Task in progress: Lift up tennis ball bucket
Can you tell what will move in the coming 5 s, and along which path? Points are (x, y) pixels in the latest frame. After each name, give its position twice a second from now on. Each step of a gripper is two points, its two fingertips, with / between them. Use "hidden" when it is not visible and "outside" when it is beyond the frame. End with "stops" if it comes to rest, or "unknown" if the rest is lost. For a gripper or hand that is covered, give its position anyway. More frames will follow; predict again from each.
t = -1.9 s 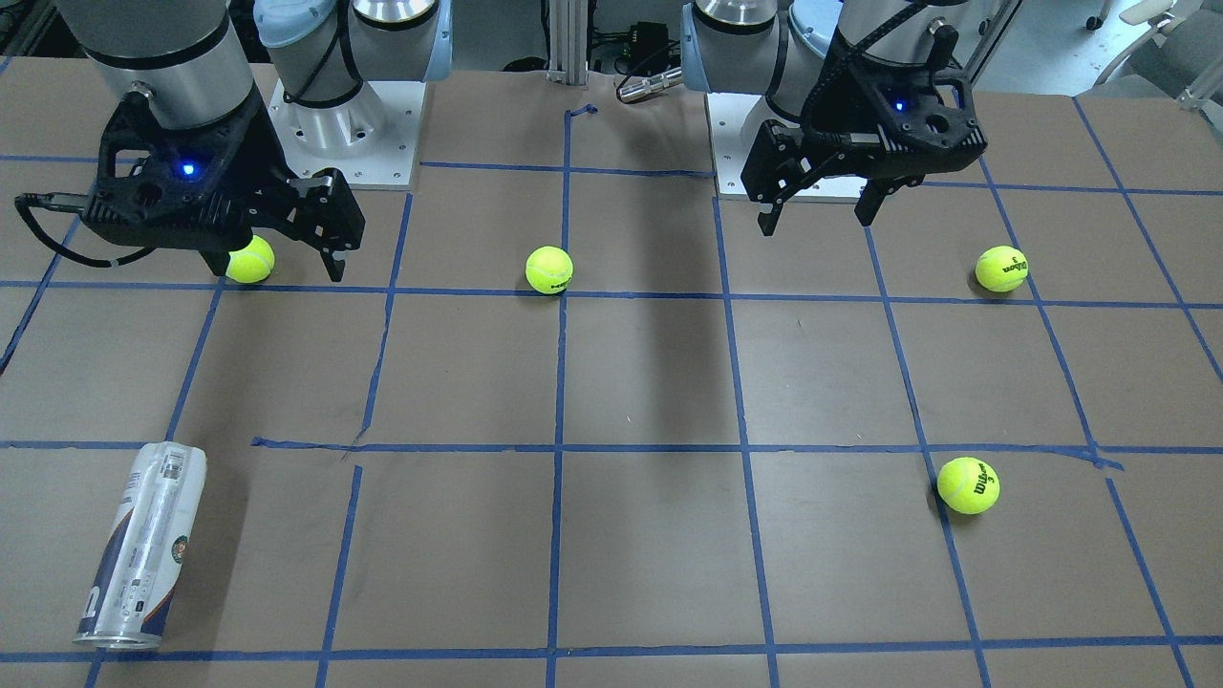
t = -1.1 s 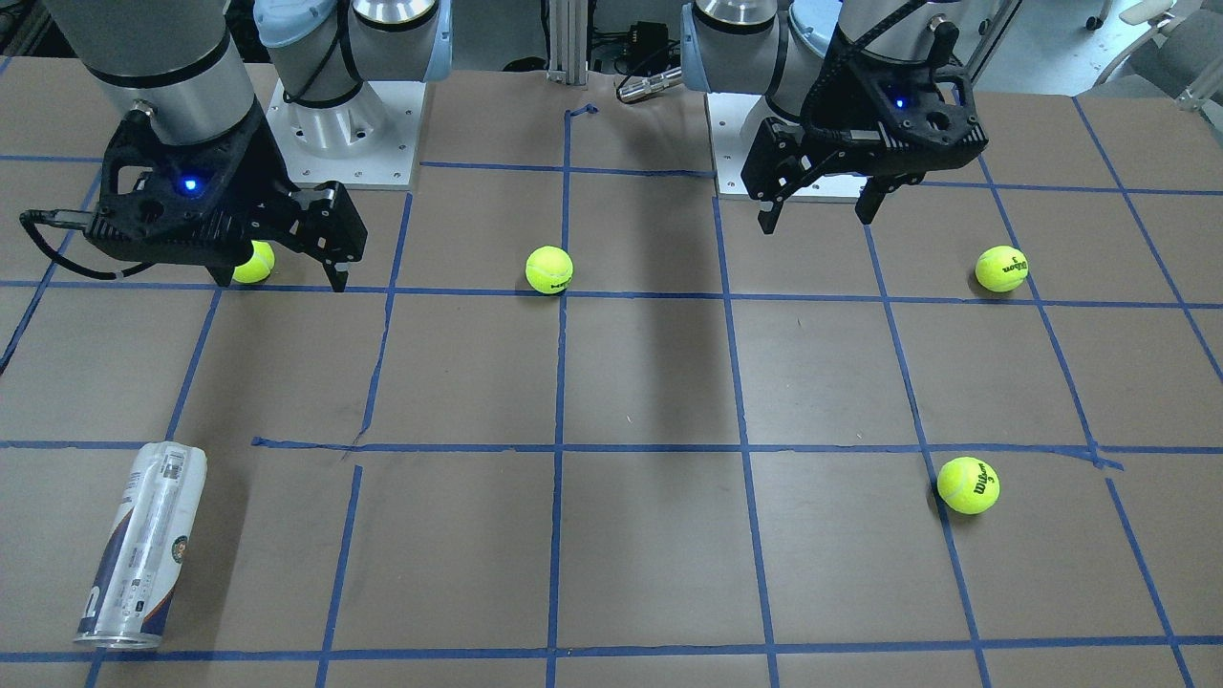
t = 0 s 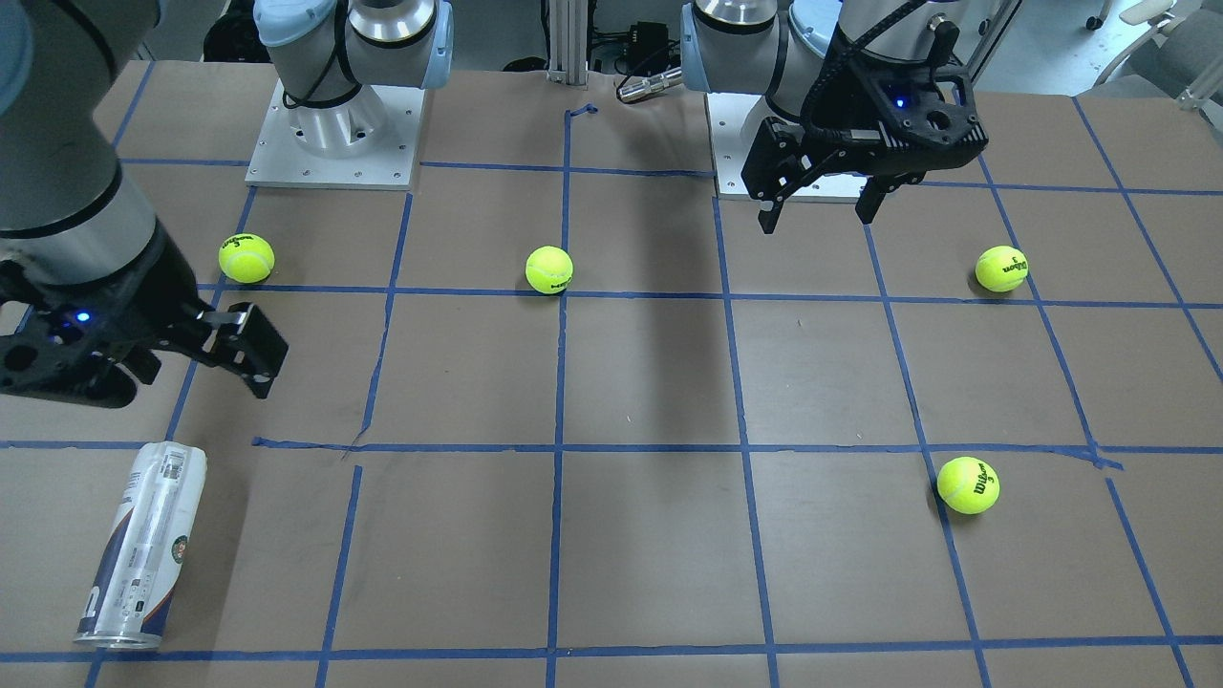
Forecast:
clear tennis ball can with white label: (143, 545) (143, 545) (143, 545) (143, 545) (142, 544) (140, 541) (205, 536) (297, 529) (390, 515) (484, 492) (537, 486)
robot's right gripper: (261, 389)/(157, 376) (152, 513)/(53, 498) (130, 622)/(36, 615) (160, 632)/(72, 635) (172, 627)/(87, 632) (164, 623)/(93, 629) (176, 621)/(98, 650) (345, 573)/(280, 632) (522, 488)/(493, 555) (602, 458)/(597, 519) (638, 439)/(636, 497)

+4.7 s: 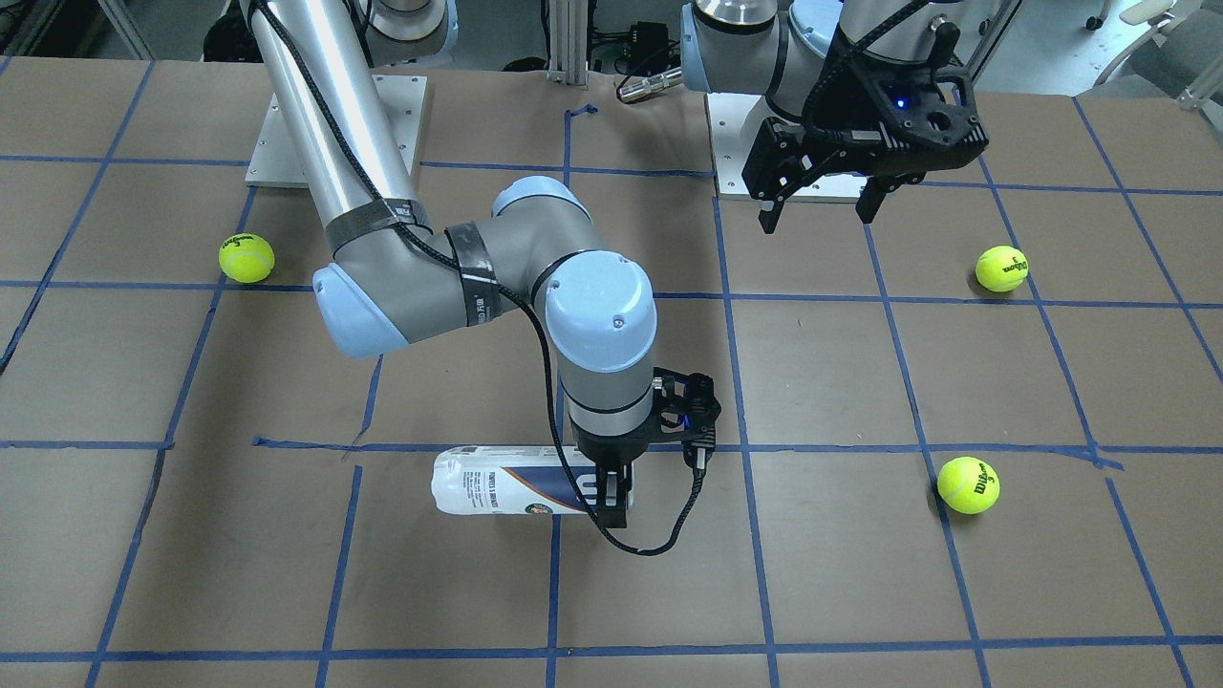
clear tennis ball can with white label: (527, 482) (546, 490) (564, 498) (579, 506) (579, 514) (579, 511) (579, 508) (578, 506) (575, 505) stops
robot's left gripper: (858, 221)/(769, 230) (858, 221)/(770, 230) (858, 221)/(770, 230) (855, 227)/(767, 236) (821, 268)/(736, 268) (799, 401)/(719, 397) (721, 464)/(654, 451) (702, 494)/(649, 477) (665, 501)/(623, 488) (638, 501)/(609, 493) (618, 500)/(614, 500)
robot's right gripper: (618, 452)/(615, 511) (645, 436)/(643, 493) (663, 436)/(661, 504) (628, 442)/(618, 516) (518, 384)/(480, 466) (447, 303)/(365, 368) (366, 296)/(256, 326) (337, 279)/(221, 290) (334, 263)/(223, 255) (340, 265)/(237, 249) (347, 270)/(245, 253)

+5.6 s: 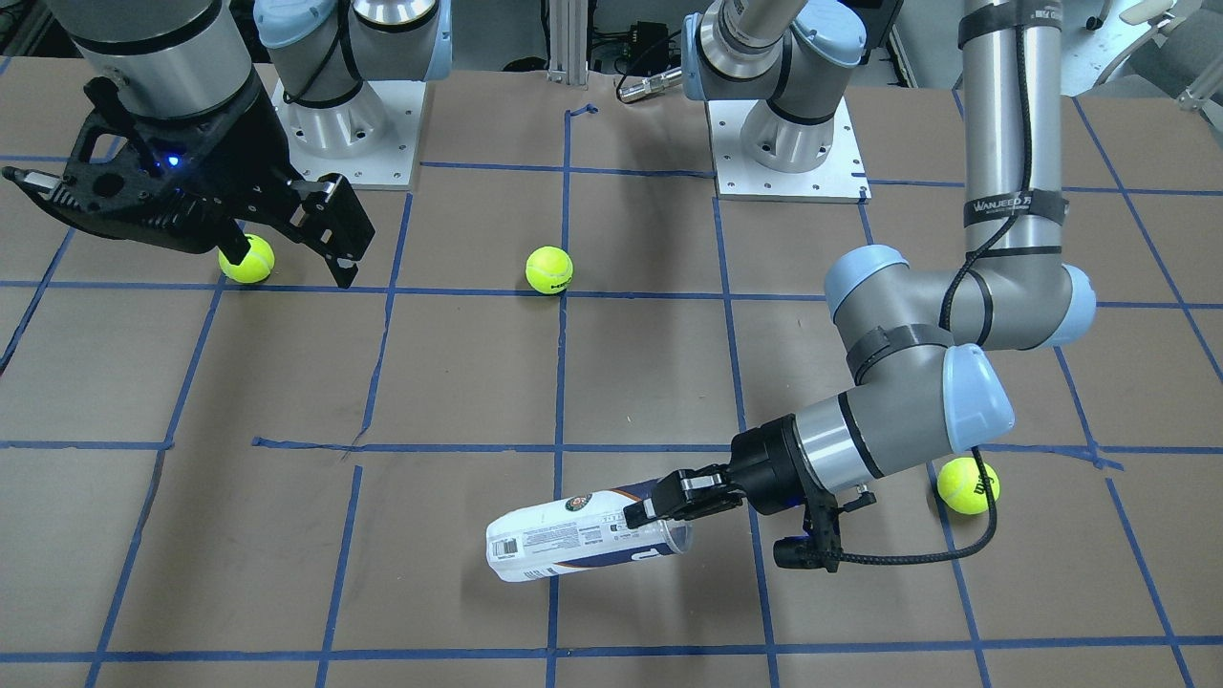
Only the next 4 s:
clear tennis ball can with white label: (587, 533) (624, 538) (661, 542) (679, 545) stops
robot's left gripper: (625, 517)/(623, 516) (644, 510)/(639, 510) (677, 514)/(671, 514) (664, 512)/(659, 512) (672, 509)/(630, 509) (702, 484)/(608, 486) (737, 355)/(638, 355) (794, 268)/(699, 269) (882, 257)/(783, 257)
robot's right gripper: (347, 279)/(249, 258) (346, 280)/(247, 259) (345, 281)/(247, 259) (342, 281)/(244, 259) (339, 282)/(241, 260) (336, 283)/(238, 260) (333, 281)/(235, 257) (310, 273)/(208, 247) (309, 274)/(204, 252)

